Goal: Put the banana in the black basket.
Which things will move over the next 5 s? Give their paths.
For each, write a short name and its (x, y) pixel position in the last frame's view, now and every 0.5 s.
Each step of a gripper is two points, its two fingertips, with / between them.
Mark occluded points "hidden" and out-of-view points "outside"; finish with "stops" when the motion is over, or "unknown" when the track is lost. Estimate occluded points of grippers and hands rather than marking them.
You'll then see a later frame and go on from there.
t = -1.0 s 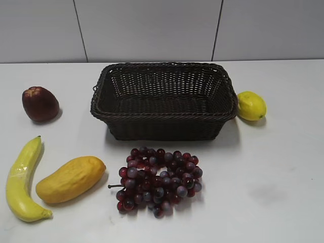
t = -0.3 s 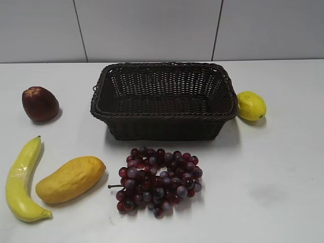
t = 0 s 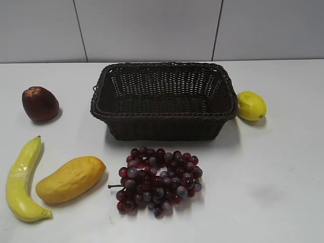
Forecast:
yellow banana: (23, 182) (23, 182) (23, 182) (23, 182) (23, 182) (23, 182) (22, 183) (18, 185) (6, 125) (40, 32) (125, 20)
robot's left gripper: outside outside outside/(9, 163) (4, 174)/(35, 173) (11, 155)/(41, 155) (9, 165)/(39, 164) (13, 173)/(43, 171) (18, 175)/(38, 174) (5, 129)/(25, 132) (46, 12)/(63, 21) outside/(153, 4)

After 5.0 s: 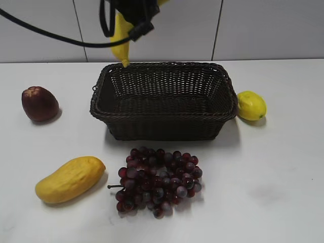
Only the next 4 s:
yellow banana: (132, 19) (166, 62) (182, 95) (173, 103) (167, 106) stops
robot's left gripper: outside/(158, 9) (176, 49)/(179, 68) (170, 51)/(176, 82) (133, 34)/(148, 59) (27, 54)/(56, 61) (2, 45)/(33, 45) outside outside outside

